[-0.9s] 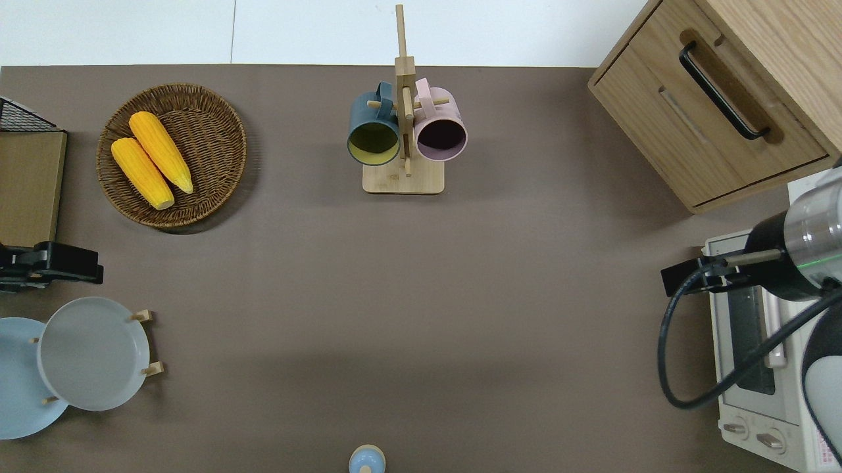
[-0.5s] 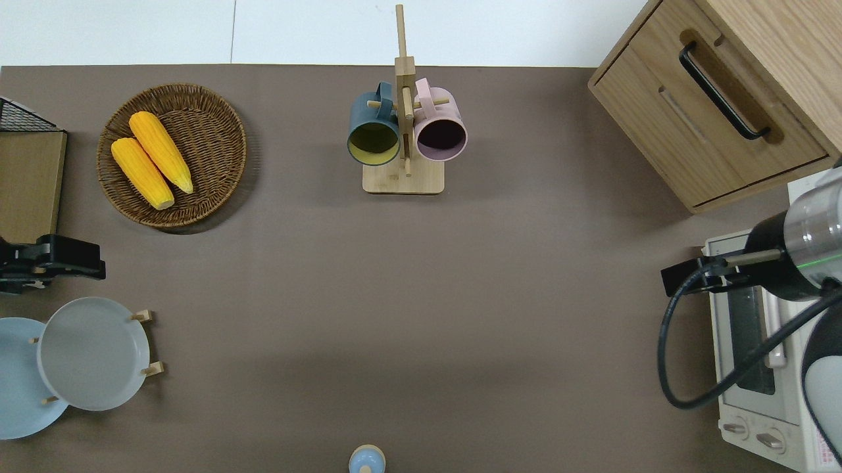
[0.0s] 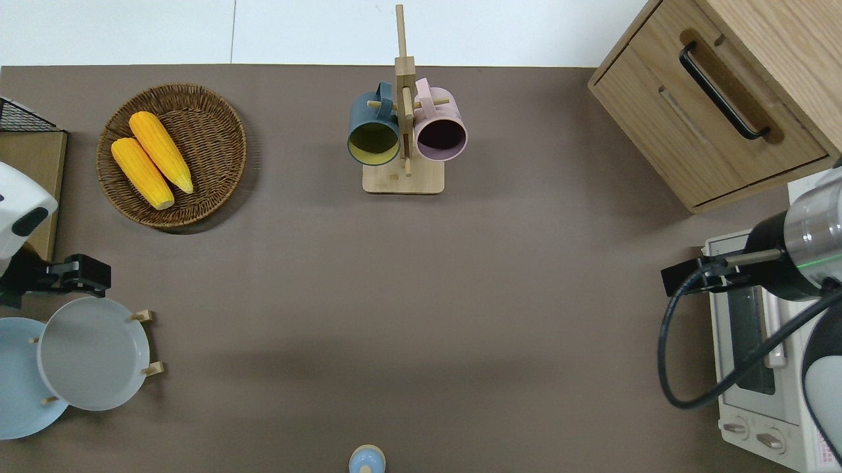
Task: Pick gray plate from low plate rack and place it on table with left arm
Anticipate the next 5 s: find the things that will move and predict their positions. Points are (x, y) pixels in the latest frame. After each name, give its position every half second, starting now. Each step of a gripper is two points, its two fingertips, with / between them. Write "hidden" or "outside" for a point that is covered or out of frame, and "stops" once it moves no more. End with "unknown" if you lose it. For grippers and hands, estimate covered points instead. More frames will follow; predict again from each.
gray plate: (93, 353) (93, 353) (96, 353) (98, 353) (91, 349) (108, 343) (162, 342) (231, 343) (265, 342) stops
robot's left gripper: (100, 291)/(22, 303) (94, 328)/(19, 332) (91, 357)/(29, 360) (66, 356)/(54, 357) (51, 352)/(39, 353) (53, 348)/(41, 349) (156, 349)/(146, 351) (221, 347)/(213, 348) (238, 346)/(230, 348) (242, 341)/(209, 348) (212, 304)/(160, 318)

